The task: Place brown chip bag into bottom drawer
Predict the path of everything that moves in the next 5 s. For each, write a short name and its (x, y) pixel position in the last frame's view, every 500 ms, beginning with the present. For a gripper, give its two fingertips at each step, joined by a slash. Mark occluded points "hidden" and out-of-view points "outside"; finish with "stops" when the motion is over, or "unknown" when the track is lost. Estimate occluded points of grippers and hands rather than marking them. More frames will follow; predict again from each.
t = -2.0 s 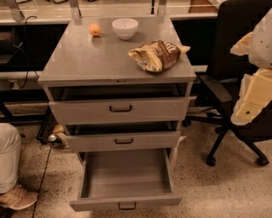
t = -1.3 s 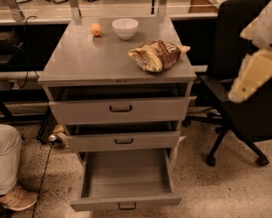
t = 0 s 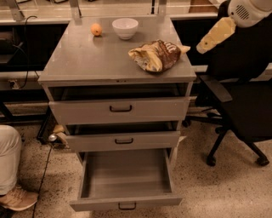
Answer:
brown chip bag: (158, 56) (158, 56) (158, 56) (158, 56) (158, 56) (158, 56) (159, 55) (166, 57) (181, 59) (189, 67) (206, 90)
robot gripper: (200, 50)/(207, 40) (172, 57)/(178, 47) (148, 60)/(155, 51) (134, 61)/(143, 52) (127, 62)/(138, 54) (133, 64)/(144, 58) (148, 60)/(156, 60) (164, 59)/(169, 61) (182, 58)/(186, 62) (190, 67)/(194, 71) (208, 87)/(212, 92)

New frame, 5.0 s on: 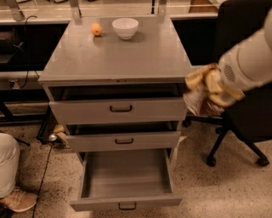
brown chip bag: (206, 90) (202, 103) (198, 117) (183, 131) (168, 145) (152, 157) (133, 163) (132, 168) (133, 170) (132, 171) (128, 172)
robot gripper: (208, 87)/(212, 92) (204, 101)/(208, 106) (199, 114)/(203, 119) (184, 128)/(188, 133) (169, 142)/(172, 147) (153, 154)/(156, 159) (136, 161)/(139, 165) (135, 164)/(138, 169) (135, 167)/(137, 172) (133, 171)/(136, 174) (129, 175)/(131, 176)

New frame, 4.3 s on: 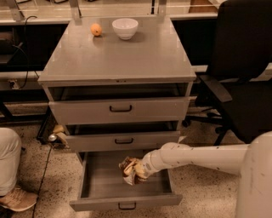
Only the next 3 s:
brown chip bag: (133, 170) (129, 172) (125, 173) (122, 174) (122, 173) (122, 172) (124, 171)
robot gripper: (135, 169)/(137, 174) (130, 174)/(133, 175) (126, 178)/(128, 177) (122, 181)/(124, 178) (119, 183)/(122, 179) (121, 184)/(123, 180) (133, 184)/(131, 180)

